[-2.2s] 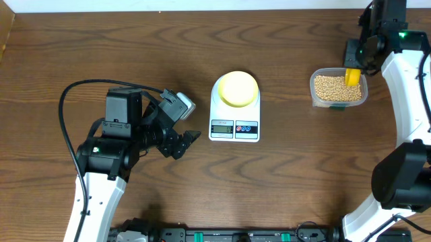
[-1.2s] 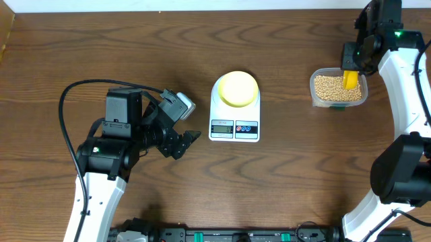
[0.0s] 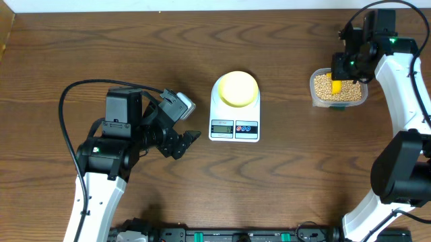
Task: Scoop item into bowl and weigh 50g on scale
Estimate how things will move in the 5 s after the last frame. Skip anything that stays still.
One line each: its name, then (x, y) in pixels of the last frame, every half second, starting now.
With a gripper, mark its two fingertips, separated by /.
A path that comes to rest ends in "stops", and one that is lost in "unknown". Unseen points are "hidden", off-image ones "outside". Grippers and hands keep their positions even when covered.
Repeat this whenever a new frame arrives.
yellow measuring scoop: (338, 81) (333, 80) (335, 81) (338, 80) (343, 79) (345, 69) (330, 52) (284, 42) (257, 52) (253, 58) (249, 65)
robot's right gripper: (335, 71)/(335, 71) (336, 70)/(336, 70) (346, 71)/(346, 71) (354, 70)/(354, 70) (362, 69)/(362, 69) (366, 61)/(366, 61) (348, 42)/(348, 42) (304, 33)/(304, 33) (273, 41)/(273, 41) (262, 49)/(262, 49) (258, 56)/(258, 56)

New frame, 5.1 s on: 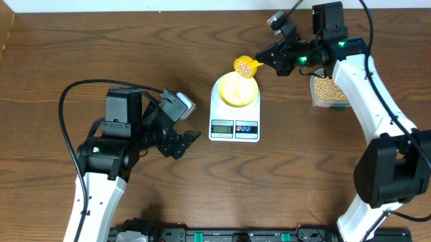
yellow measuring scoop: (248, 67) (247, 66) (247, 66) (247, 66) (242, 68) (241, 68) (246, 64) hidden hidden (356, 64) (357, 74)
robot's right gripper: (258, 57)/(258, 57) (256, 58)/(256, 58) (255, 58)/(255, 58) (255, 59)/(255, 59) (250, 63)/(250, 63) (249, 63)/(249, 63) (251, 59)/(251, 59) (272, 41)/(272, 41) (324, 34)/(324, 34) (365, 49)/(365, 49) (361, 62)/(361, 62)

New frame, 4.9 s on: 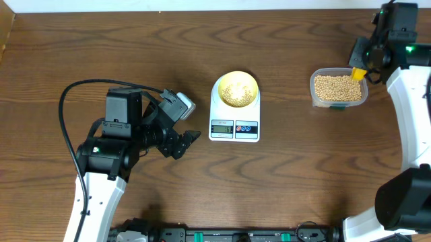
yellow measuring scoop: (359, 71) (349, 87) (346, 87) (339, 84) (332, 81) (337, 78) (336, 77) (331, 70) (317, 65) (290, 65) (263, 66)
robot's right gripper: (364, 56)/(364, 56) (355, 75)/(355, 75) (348, 77)/(348, 77) (338, 75)/(338, 75) (341, 73)/(341, 73) (351, 73)/(351, 73) (353, 71)/(353, 71) (348, 67)/(348, 67) (341, 56)/(341, 56) (303, 49)/(303, 49) (273, 57)/(273, 57)

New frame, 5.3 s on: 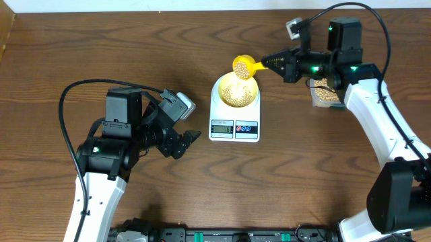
yellow measuring scoop: (247, 67) (242, 67) (246, 66) (246, 67) (246, 68) (246, 68) (243, 68) (236, 69) (238, 65) (257, 49) hidden
robot's right gripper: (263, 61)/(263, 61) (256, 63)/(256, 63) (258, 62)/(258, 62) (258, 63)/(258, 63) (258, 64)/(258, 64) (258, 65)/(258, 65) (258, 65)/(258, 65) (246, 71)/(246, 71) (247, 69)/(247, 69) (262, 51)/(262, 51) (322, 48)/(322, 48)

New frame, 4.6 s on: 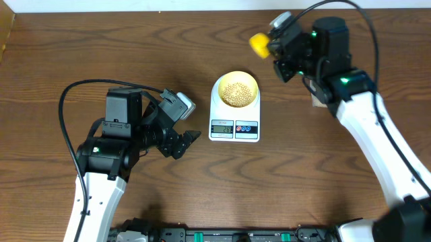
yellow measuring scoop: (261, 45) hidden hidden (346, 88) (347, 89) (345, 89) (343, 89) (342, 88) (341, 87) (340, 86) (337, 84)
robot's right gripper: (272, 46)/(272, 46) (331, 53)/(331, 53) (355, 66)/(355, 66) (346, 75)/(346, 75) (351, 81)/(351, 81) (341, 85)/(341, 85) (335, 86)/(335, 86) (340, 88)/(340, 88) (351, 88)/(351, 88) (350, 90)/(350, 90) (346, 90)/(346, 90)

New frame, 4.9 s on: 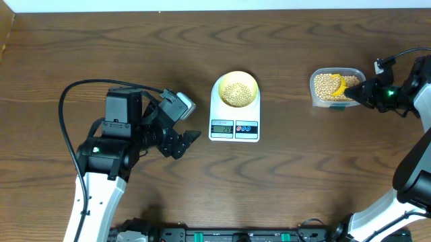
yellow measuring scoop: (338, 85) (331, 81) (332, 83) (333, 84) (335, 82) (337, 79) (332, 74) (305, 66) (270, 65) (254, 68) (249, 71)
robot's right gripper: (347, 91)/(347, 91) (343, 87)/(343, 87) (343, 91)/(343, 91) (343, 93)/(343, 93) (351, 91)/(351, 91) (350, 87)/(350, 87) (348, 83)/(348, 83) (322, 73)/(322, 73) (285, 69)/(285, 69) (268, 74)/(268, 74) (267, 74)/(267, 74)

